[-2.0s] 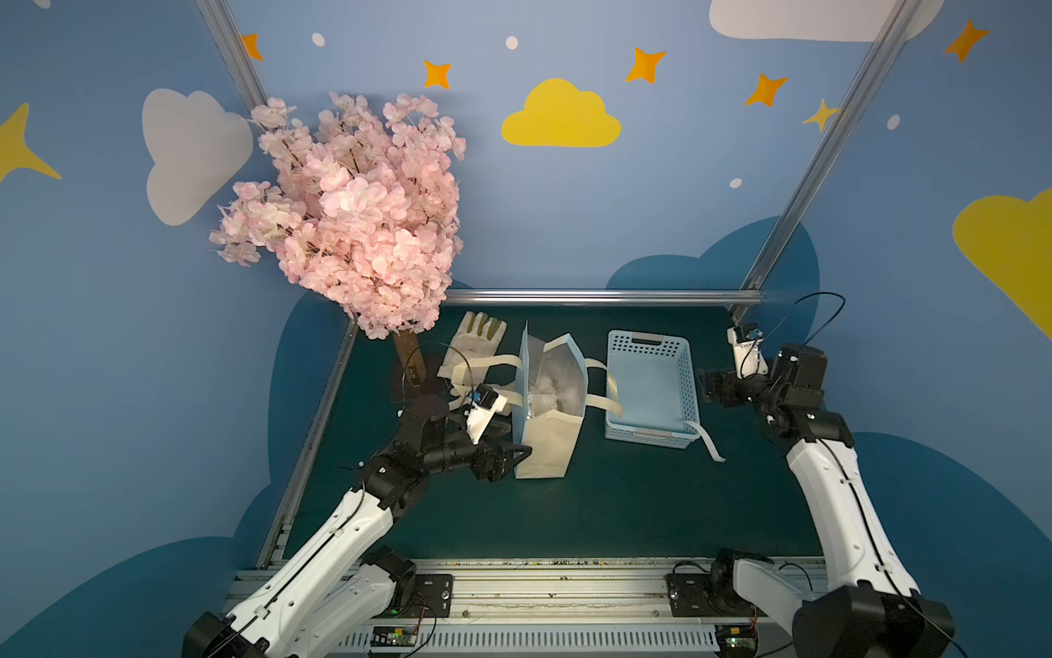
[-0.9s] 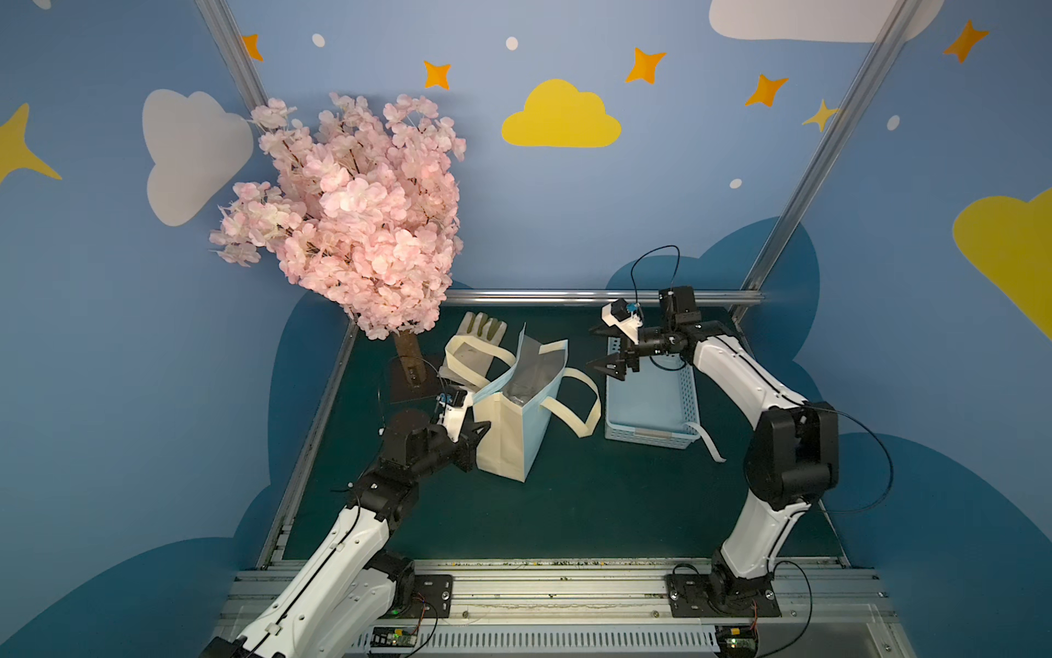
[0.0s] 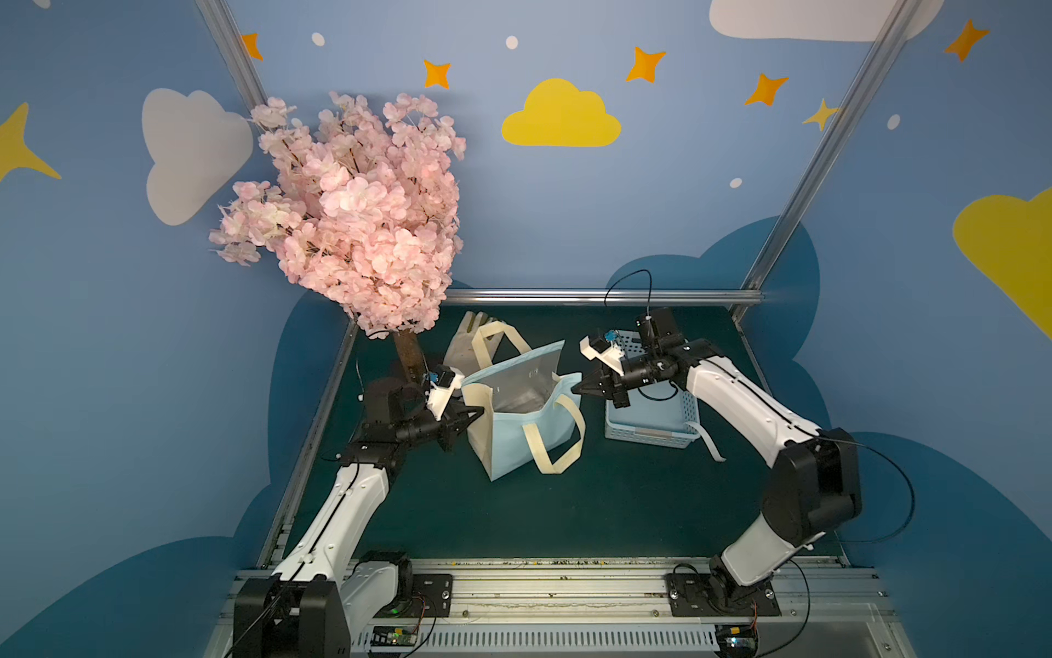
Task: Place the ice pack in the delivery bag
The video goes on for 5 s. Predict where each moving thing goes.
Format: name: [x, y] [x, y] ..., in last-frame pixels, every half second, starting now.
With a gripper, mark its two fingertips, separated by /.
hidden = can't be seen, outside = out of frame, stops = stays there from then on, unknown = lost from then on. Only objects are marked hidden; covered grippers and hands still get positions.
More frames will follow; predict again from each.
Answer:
robot's left gripper: [482, 410]/[483, 410] [496, 419]/[496, 420] [500, 418]/[500, 418] [486, 412]/[493, 432] [492, 422]/[514, 450] [475, 389]/[500, 413] [491, 372]/[501, 396] [502, 379]/[504, 388] stops
robot's right gripper: [571, 390]/[571, 390] [580, 402]/[582, 384] [569, 400]/[569, 381] [573, 395]/[573, 395] [574, 394]/[574, 394] [575, 394]/[575, 393] [575, 394]/[575, 393] [576, 393]/[576, 390] [583, 387]/[586, 358] [561, 360]/[568, 318] [568, 369]/[577, 332]

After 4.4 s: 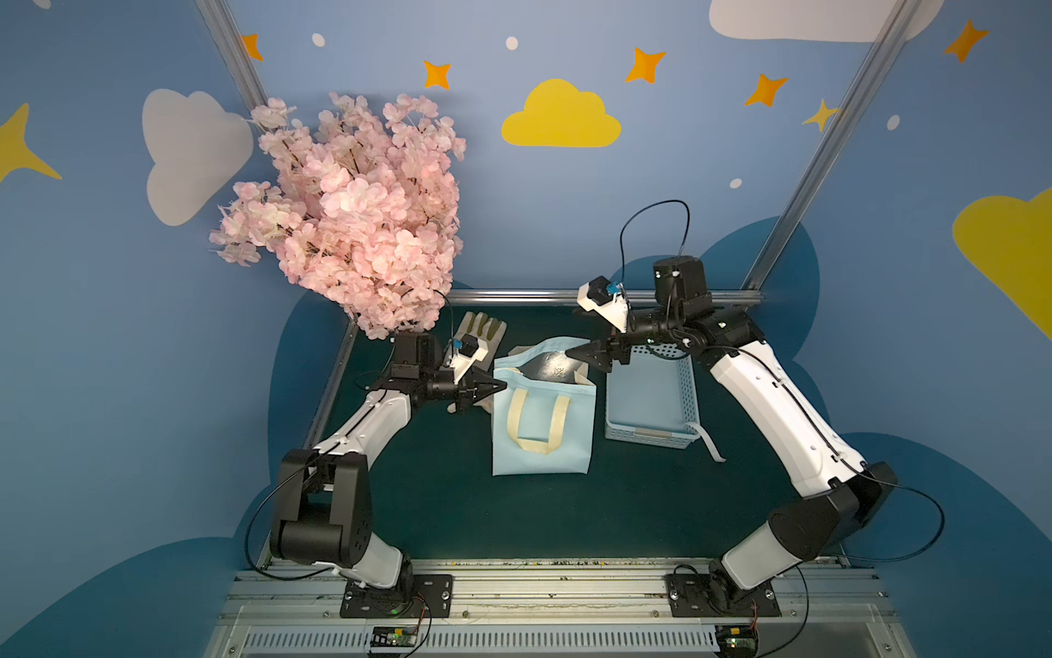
robot's left gripper: [505, 384]/[505, 384] [504, 383]/[504, 383] [506, 383]/[506, 383] [507, 382]/[507, 382] [507, 384]/[507, 384] [507, 387]/[507, 387] [505, 388]/[505, 388] [505, 390]/[505, 390] [499, 395]/[499, 395] [500, 386]/[506, 406] [520, 389]/[521, 398]
robot's right gripper: [567, 352]/[575, 316] [572, 378]/[580, 340] [542, 333]/[548, 319] [528, 353]/[533, 335] [529, 360]/[539, 328] [574, 359]/[588, 320] [586, 420]/[600, 386] [575, 394]/[579, 367] [572, 388]/[572, 383] stops

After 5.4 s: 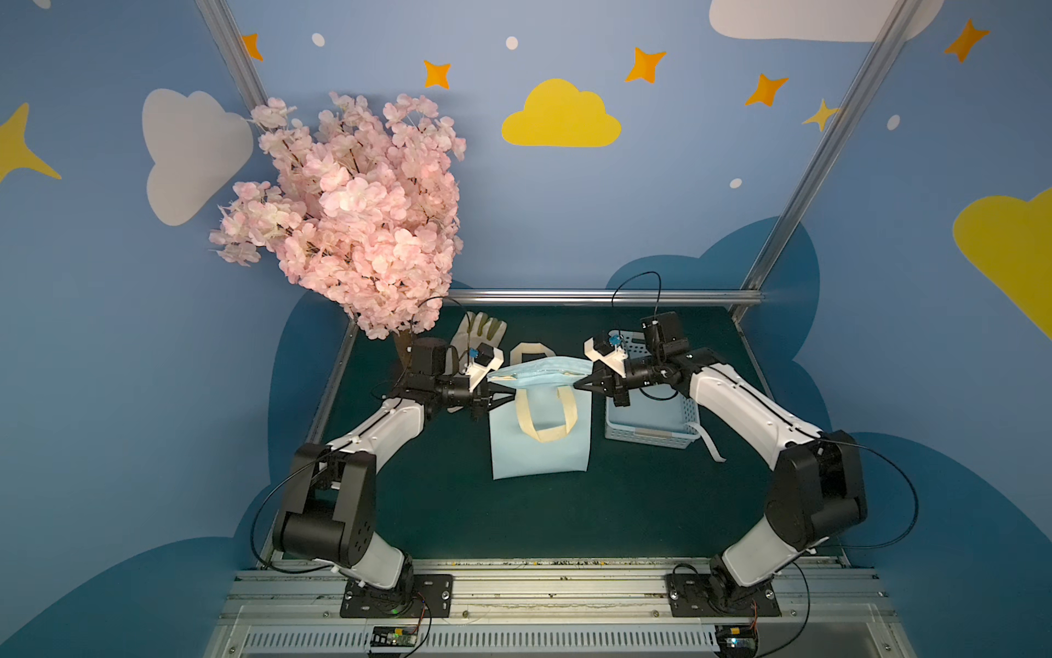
robot's left gripper: [520, 393]/[520, 393] [519, 391]/[520, 391] [521, 389]/[521, 390] [520, 389]/[520, 389] [520, 388]/[520, 388] [518, 386]/[519, 389] [489, 374]/[503, 401] [491, 348]/[512, 368] [498, 364]/[513, 376] [509, 371]/[511, 373] [511, 374]/[512, 374]
robot's right gripper: [576, 385]/[576, 385] [585, 388]/[587, 366] [566, 326]/[569, 315] [542, 347]/[545, 337] [538, 369]/[540, 358] [539, 379]/[541, 369] [543, 376]/[545, 366] [543, 375]/[545, 365] [542, 375]/[544, 365] [543, 374]/[550, 350] [579, 390]/[594, 357]

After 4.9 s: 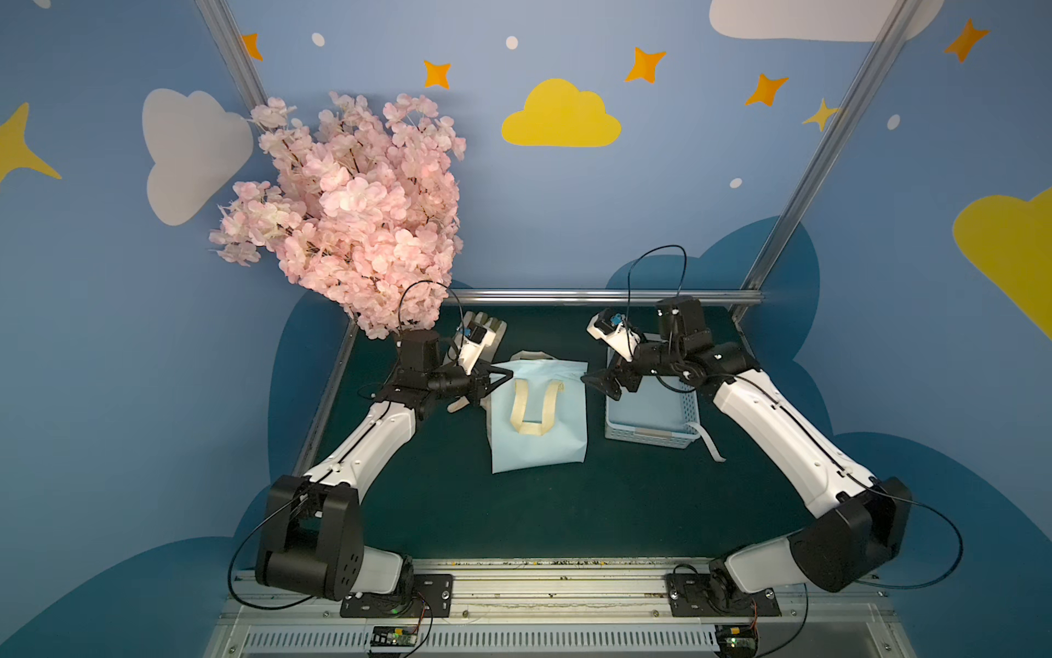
light blue delivery bag: [536, 413] [536, 414] [536, 417] [537, 418] [541, 419] [544, 420] [545, 419] [547, 419] [549, 416] [567, 376] [563, 349]
robot's left gripper: [511, 373]/[512, 374] [511, 375]/[511, 375] [506, 384]/[506, 384] [510, 387]/[511, 387] [514, 391]/[514, 391] [517, 393]/[517, 393] [515, 391]/[515, 391] [519, 394]/[519, 394] [520, 392]/[520, 393] [485, 351]/[506, 388] [475, 377]/[499, 410]
robot's right gripper: [581, 378]/[598, 343] [570, 378]/[574, 367] [580, 386]/[586, 367] [568, 383]/[573, 346] [557, 398]/[559, 379] [569, 395]/[570, 388] [580, 397]/[581, 393] [554, 400]/[556, 374] [548, 393]/[548, 392] [574, 351]/[574, 351] [565, 329]/[569, 323]

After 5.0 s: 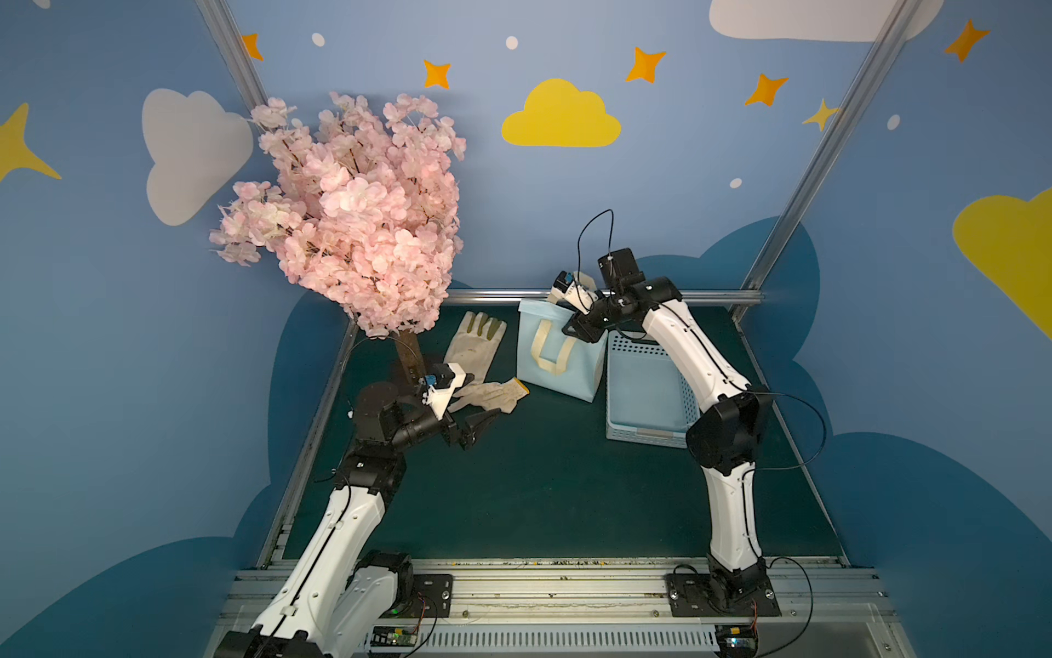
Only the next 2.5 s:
robot's left gripper: [474, 377]/[498, 410] [434, 391]/[471, 405] [404, 412]/[444, 411] [407, 410]/[446, 410] [420, 413]/[457, 420] [414, 401]/[451, 405]
robot's right gripper: [563, 331]/[570, 321] [635, 293]/[672, 266] [687, 396]/[728, 395] [663, 405]/[699, 403] stops

